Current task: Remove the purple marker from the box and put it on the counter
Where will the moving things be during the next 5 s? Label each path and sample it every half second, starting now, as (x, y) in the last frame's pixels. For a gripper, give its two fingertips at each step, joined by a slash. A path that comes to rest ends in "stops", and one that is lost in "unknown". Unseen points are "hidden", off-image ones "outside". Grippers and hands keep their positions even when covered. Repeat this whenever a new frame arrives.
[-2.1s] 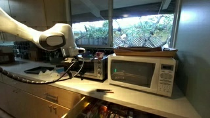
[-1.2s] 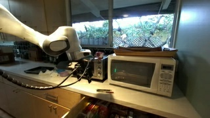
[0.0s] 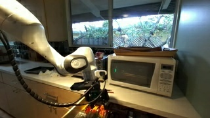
gripper: (106, 109)/(94, 108) outside outside outside outside outside outside outside outside outside outside

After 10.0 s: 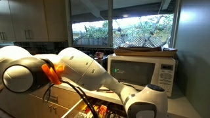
purple marker: hidden hidden hidden hidden (138, 107) (126, 91) (121, 84) (119, 88) (118, 92) (121, 94) (123, 94)
gripper: outside outside (157, 108)/(153, 108) (138, 100)/(134, 101) (130, 94)/(127, 96) (118, 85)/(116, 88) (112, 80)/(112, 83) (111, 82)/(110, 84) (111, 88)/(110, 91) (114, 90)/(113, 93) (118, 88)/(116, 95)

